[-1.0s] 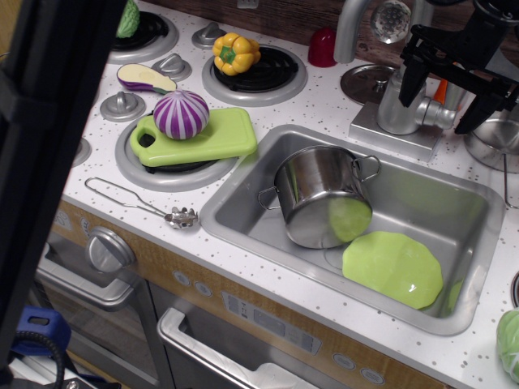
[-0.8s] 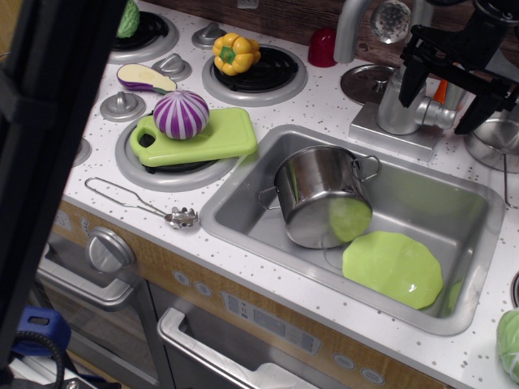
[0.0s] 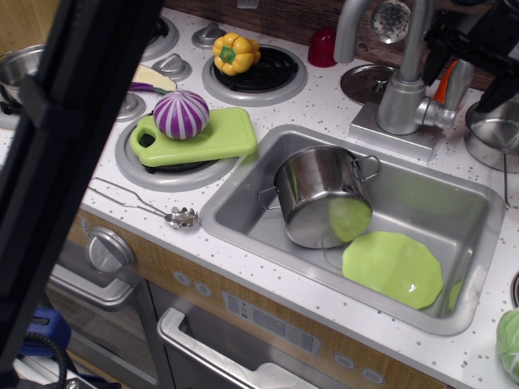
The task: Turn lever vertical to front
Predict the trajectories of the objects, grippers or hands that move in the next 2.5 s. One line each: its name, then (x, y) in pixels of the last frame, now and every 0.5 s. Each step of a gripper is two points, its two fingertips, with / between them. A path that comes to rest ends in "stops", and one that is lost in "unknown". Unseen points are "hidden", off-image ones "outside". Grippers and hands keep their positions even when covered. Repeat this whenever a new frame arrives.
gray faucet lever: (452, 96) (452, 96) (452, 96) (450, 101) (440, 127) (439, 131)
black robot gripper: (427, 84)/(479, 111) (435, 77)/(482, 102) (440, 75)/(474, 92) (436, 97)/(464, 109) (421, 149)/(447, 159) (418, 160)/(444, 169)

